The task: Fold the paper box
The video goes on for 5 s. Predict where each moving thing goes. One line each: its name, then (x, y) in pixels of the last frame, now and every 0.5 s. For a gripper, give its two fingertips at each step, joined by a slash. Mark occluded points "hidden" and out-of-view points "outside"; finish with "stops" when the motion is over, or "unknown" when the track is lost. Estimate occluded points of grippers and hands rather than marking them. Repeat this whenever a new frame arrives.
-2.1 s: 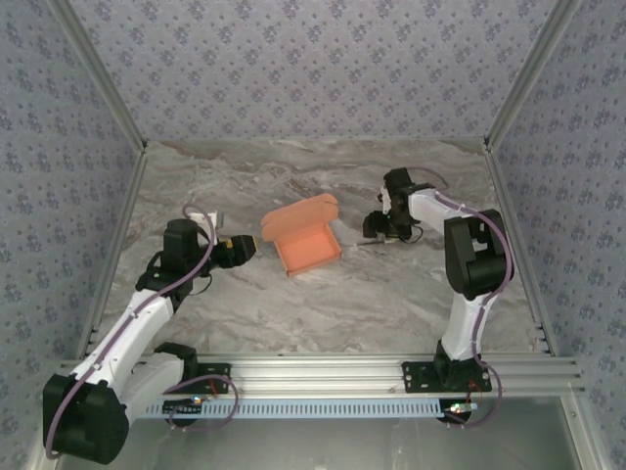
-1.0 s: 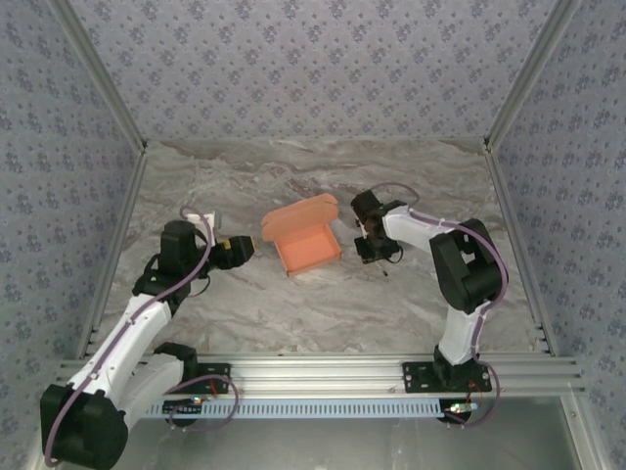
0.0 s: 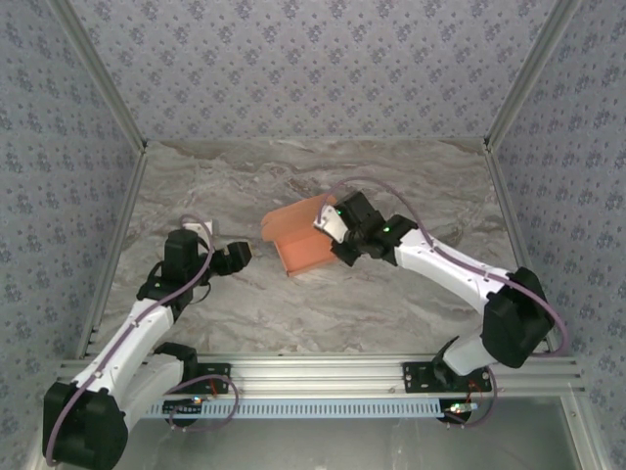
robot's left gripper: (224, 252)/(247, 247) (232, 263)/(255, 257) (227, 267)/(253, 260) (224, 266)/(250, 259) (221, 264)/(248, 257) (227, 259)/(254, 255) (237, 243)/(263, 247) (244, 234)/(266, 240) (254, 228)/(270, 233) (262, 228)/(271, 231) (268, 229)/(272, 230)
robot's right gripper: (339, 241)/(339, 241) (310, 241)/(310, 241) (308, 245)/(308, 245) (309, 249)/(309, 248) (310, 251)/(311, 243) (323, 224)/(332, 209) (335, 218)/(351, 202) (323, 213)/(332, 200) (325, 213)/(331, 202) (328, 213)/(333, 205) (330, 211)/(332, 208)

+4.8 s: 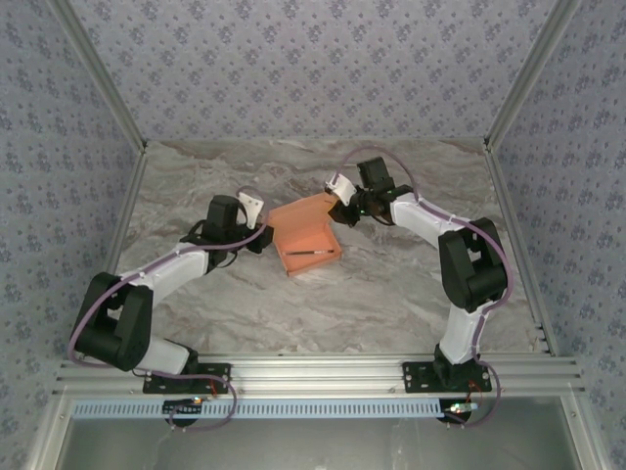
orange paper box: (304, 234) (305, 230) (303, 228) (302, 225) (300, 227) (299, 232) (297, 237) (293, 244) (291, 250) (289, 254) (287, 257)
thin dark pen: (310, 252) (312, 248) (308, 246) (306, 242) (304, 244) (303, 249) (302, 254) (298, 259) (293, 261) (288, 263) (284, 264)
robot's left gripper: (267, 229)/(272, 230) (270, 229)/(271, 229) (269, 224)/(270, 224) (270, 220)/(270, 219) (270, 214)/(270, 214) (272, 222)/(272, 222) (269, 230)/(269, 230) (263, 236)/(263, 236) (260, 240)/(260, 240) (258, 243)/(258, 243) (255, 247)/(257, 246)
robot's right gripper: (330, 212)/(332, 208) (327, 210)/(329, 209) (328, 210)/(329, 210) (328, 211)/(328, 211) (327, 207)/(328, 206) (328, 216)/(329, 216) (325, 224)/(327, 224) (320, 232)/(322, 232) (317, 237)/(320, 237) (316, 242)/(319, 242) (316, 247)/(318, 247)

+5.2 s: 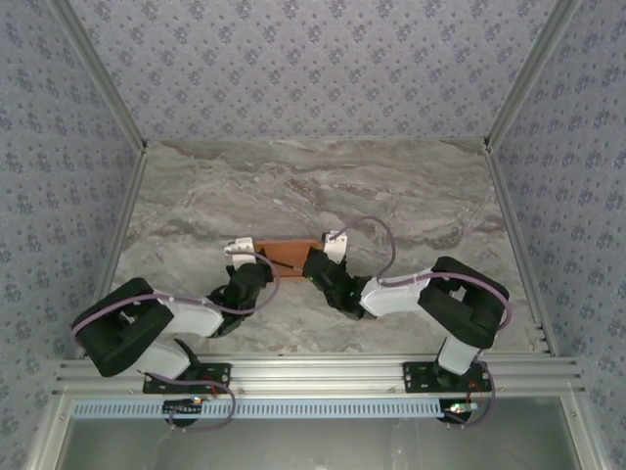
thin dark pen: (283, 264) (285, 266) (286, 260) (287, 254) (289, 253) (290, 255) (292, 256) stops
robot's left gripper: (253, 248)/(257, 247) (245, 252)/(258, 250) (235, 261)/(258, 259) (227, 266)/(254, 265) (218, 250)/(245, 247) (246, 210)/(273, 212) (250, 224)/(276, 228) (250, 239)/(275, 242) (251, 242)/(275, 245) stops
robot's right gripper: (316, 248)/(318, 248) (317, 248)/(319, 248) (318, 248)/(320, 248) (322, 248)/(324, 248) (322, 247)/(323, 247) (322, 247)/(324, 247) (321, 246)/(323, 246) (321, 246)/(324, 246) (316, 253)/(327, 252) (319, 238)/(339, 233) (309, 227)/(328, 222)

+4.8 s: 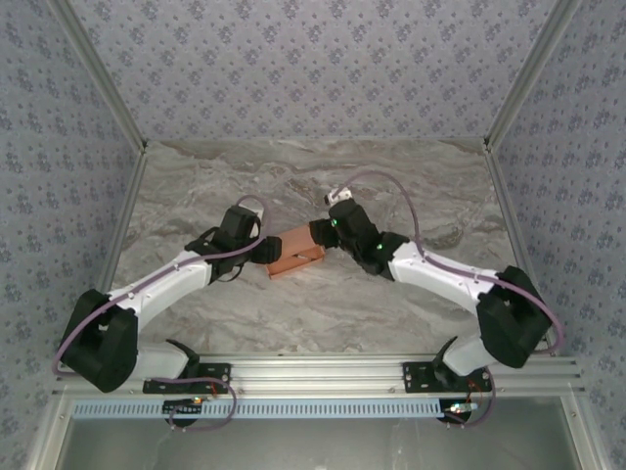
orange paper box: (292, 251) (292, 251) (292, 254) (291, 256) (291, 256) (291, 256) (291, 256) (302, 259) stops
robot's left gripper: (252, 242)/(276, 245) (251, 247)/(275, 249) (247, 257)/(272, 258) (243, 251)/(268, 251) (240, 257)/(265, 257) (233, 244)/(259, 242) (254, 228)/(277, 226) (270, 252)/(289, 249) (277, 252)/(295, 249) (278, 249)/(291, 247) (280, 249)/(287, 247)
robot's right gripper: (316, 223)/(337, 218) (310, 235)/(329, 229) (312, 244)/(330, 239) (312, 242)/(330, 236) (310, 245)/(328, 239) (314, 242)/(334, 233) (323, 267)/(342, 255) (335, 263)/(356, 252) (332, 261)/(350, 256) (320, 268)/(332, 270) (319, 262)/(323, 264)

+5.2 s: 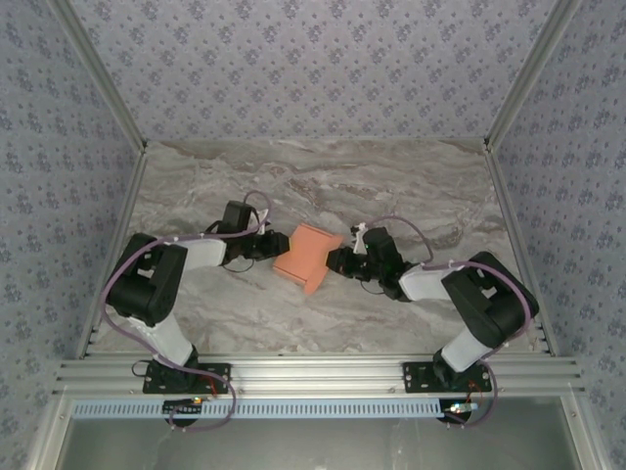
orange paper box: (308, 257) (324, 255) (328, 254) (327, 252) (327, 250) (327, 250) (327, 250) (327, 250) (327, 253) (327, 256) (326, 260)
robot's left gripper: (286, 249)/(292, 247) (306, 257)/(312, 255) (307, 259)/(315, 257) (280, 245)/(297, 245) (288, 259)/(312, 274) (303, 259)/(325, 277) (308, 257)/(324, 270) (305, 257)/(316, 266) (300, 254)/(308, 263) (304, 250)/(309, 260) (306, 258)/(308, 269)
robot's right gripper: (324, 259)/(326, 260) (329, 249)/(330, 249) (330, 247)/(332, 248) (326, 243)/(327, 244) (325, 243)/(327, 243) (325, 243)/(326, 243) (323, 242)/(327, 243) (330, 238)/(343, 239) (350, 231)/(367, 224) (353, 228)/(367, 216) (351, 242)/(363, 229)

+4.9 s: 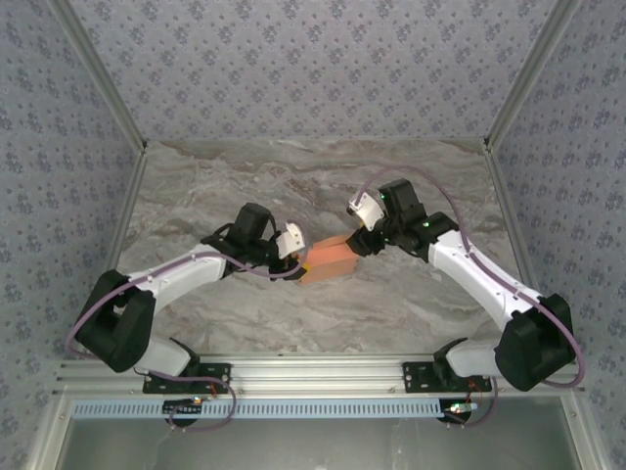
robot's left gripper: (306, 257)/(309, 268) (302, 258)/(304, 269) (302, 258)/(305, 269) (302, 257)/(305, 269) (302, 254)/(305, 266) (304, 254)/(307, 265) (303, 254)/(307, 265) (302, 252)/(307, 266) (293, 245)/(304, 262) (281, 246)/(293, 256) (285, 256)/(288, 258)
robot's right gripper: (350, 240)/(362, 227) (355, 242)/(364, 231) (356, 241)/(360, 237) (357, 242)/(359, 240) (355, 240)/(355, 240) (355, 239)/(355, 239) (355, 244)/(355, 244) stops

